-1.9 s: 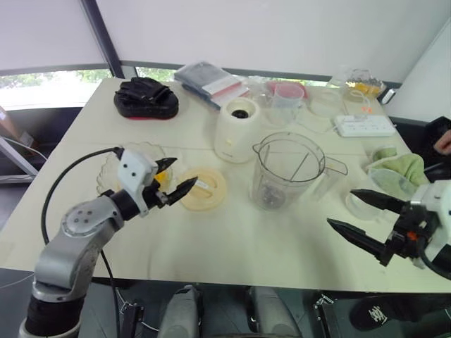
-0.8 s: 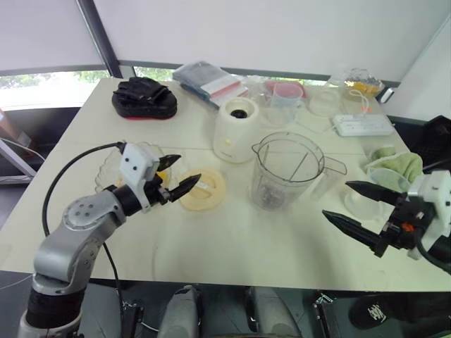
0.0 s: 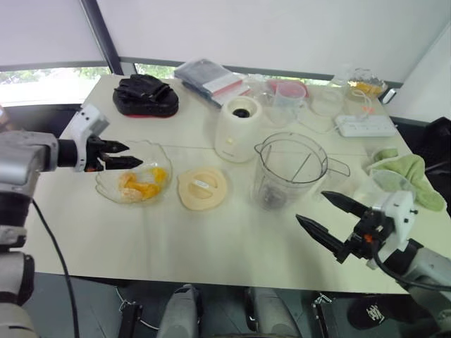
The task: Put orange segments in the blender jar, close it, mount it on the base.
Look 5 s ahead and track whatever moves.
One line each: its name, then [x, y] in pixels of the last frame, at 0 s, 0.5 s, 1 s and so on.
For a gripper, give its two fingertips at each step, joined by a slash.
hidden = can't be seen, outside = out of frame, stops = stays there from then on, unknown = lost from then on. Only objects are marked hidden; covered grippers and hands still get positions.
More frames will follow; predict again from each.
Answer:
orange segment: [159, 174] [158, 175] [158, 175] [158, 174] [159, 173] [160, 172] [159, 170] [155, 165] stops
left gripper: [130, 148]/[143, 162] [141, 170]/[151, 184] [147, 170]/[158, 185] [148, 170]/[160, 185] [151, 167]/[164, 182] [154, 171]/[163, 177] [154, 172]/[162, 174] [152, 164]/[161, 168] [151, 162]/[162, 170] [146, 161]/[166, 173] [149, 162]/[167, 172]
right gripper: [295, 215]/[321, 192] [293, 218]/[322, 198] [294, 220]/[325, 200] [297, 216]/[328, 195] [297, 215]/[328, 193] [296, 214]/[327, 191] [297, 210]/[328, 188] [296, 209]/[326, 186] [296, 209]/[323, 186] [293, 212]/[319, 189] [293, 214]/[320, 191]

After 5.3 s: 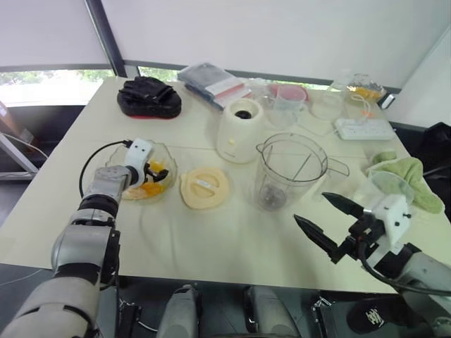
orange segment: [156, 168] [158, 166] [161, 163] [161, 165] [161, 169] [160, 173] stops
left gripper: [150, 163]/[168, 171] [154, 165]/[167, 170] [160, 169]/[164, 171] [160, 169]/[166, 172] [159, 167]/[170, 171] [156, 168]/[171, 173] [153, 171]/[171, 178] [154, 171]/[173, 177] [157, 172]/[170, 177] [160, 175]/[165, 177] [161, 175]/[166, 177]
right gripper: [293, 215]/[321, 193] [294, 213]/[323, 189] [295, 211]/[323, 187] [295, 211]/[322, 186] [293, 209]/[318, 183] stops

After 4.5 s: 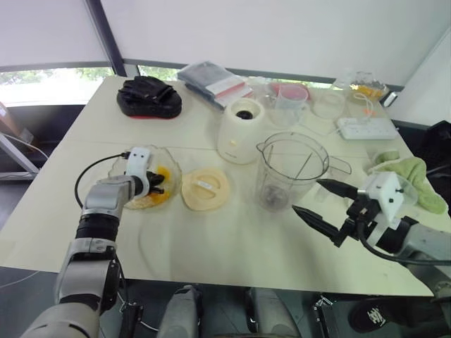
orange segment: [163, 173] [163, 172] [163, 174] [162, 167] [161, 154] [183, 114] [221, 69] [246, 98] [272, 126] [292, 147] [290, 150]
left gripper: [160, 175]/[165, 177] [161, 175]/[166, 177] [162, 176]/[167, 178] [162, 168]/[167, 170] [161, 152]/[166, 154] [184, 110]/[189, 111] [223, 62]/[228, 65] [248, 90]/[251, 100] [274, 119]/[274, 136] [294, 139]/[293, 165] [297, 132]/[292, 170]
right gripper: [292, 205]/[316, 180] [292, 206]/[316, 182] [301, 213]/[326, 189] [306, 217]/[330, 191] [303, 215]/[327, 189] [302, 211]/[327, 187] [300, 209]/[327, 188] [300, 212]/[330, 194] [300, 216]/[333, 200] stops

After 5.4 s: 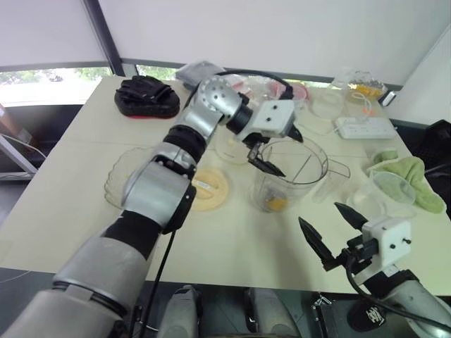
clear plastic measuring cup: [383, 197] [381, 196] [382, 198] [382, 199] [372, 192] [372, 192] [371, 192] [373, 193] [380, 189] [395, 154] [380, 114]
left gripper: [303, 142]/[285, 176] [290, 100]/[295, 132] [234, 154]/[242, 183] [232, 178]/[243, 207] [227, 179]/[240, 208] [225, 177]/[239, 206] [226, 176]/[240, 205] [226, 175]/[240, 204] [227, 172]/[240, 201] [227, 168]/[242, 196] [227, 169]/[241, 196]
right gripper: [298, 216]/[334, 202] [310, 214]/[350, 204] [373, 207]/[422, 212] [400, 210]/[441, 223] [400, 213]/[436, 223] [393, 206]/[429, 217] [394, 202]/[421, 210] [400, 200]/[415, 203] [411, 190]/[418, 190] [429, 152]/[436, 151] [420, 100]/[427, 99]

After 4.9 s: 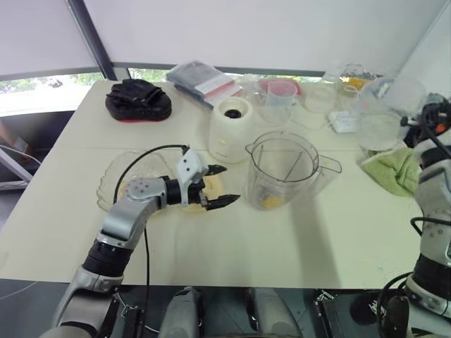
clear plastic measuring cup: [388, 115] [352, 109] [342, 112] [334, 118] [354, 124] [380, 130] [399, 157] [390, 183] [382, 188] stops
left gripper: [227, 169]/[241, 196] [228, 169]/[241, 197] [227, 171]/[240, 199] [229, 171]/[242, 199] [229, 171]/[241, 199] [228, 172]/[241, 199] [227, 172]/[240, 200] [224, 176]/[236, 204] [220, 180]/[234, 208] [220, 179]/[234, 207] [221, 177]/[235, 205]
right gripper: [428, 104]/[435, 104] [388, 82]/[395, 80] [376, 80]/[382, 77] [366, 82]/[371, 78] [386, 100]/[392, 98] [416, 120]/[423, 120] [437, 161]/[444, 161] [425, 190]/[432, 190] [413, 193]/[427, 195] [406, 195]/[431, 200] [402, 206]/[430, 212]

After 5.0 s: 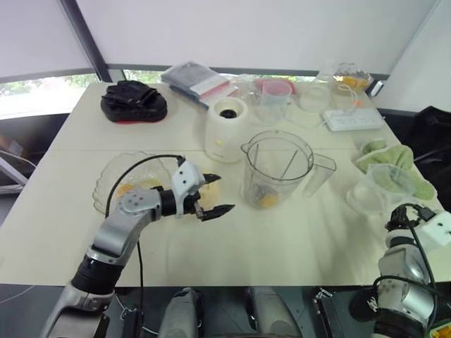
orange segment: [268, 201] [268, 201] [271, 202] [275, 203] stops
scalloped glass bowl: [133, 185] [133, 185] [136, 183] [140, 180] stops
clear plastic measuring cup: [381, 189] [381, 189] [385, 193] [392, 196] stops
left gripper: [221, 177]/[235, 205] [223, 173]/[235, 200] [204, 157]/[211, 184] [190, 161]/[187, 187] [202, 166]/[197, 191] [206, 165]/[201, 189] [207, 165]/[204, 185] [209, 171]/[206, 181] [208, 173]/[204, 186] [210, 174]/[204, 193] [213, 180]/[206, 196]
right gripper: [402, 206]/[430, 212] [383, 210]/[420, 217] [333, 205]/[354, 197] [292, 205]/[309, 194] [294, 207]/[313, 197] [295, 212]/[314, 202] [296, 214]/[316, 204] [295, 215]/[315, 206] [296, 218]/[316, 209] stops

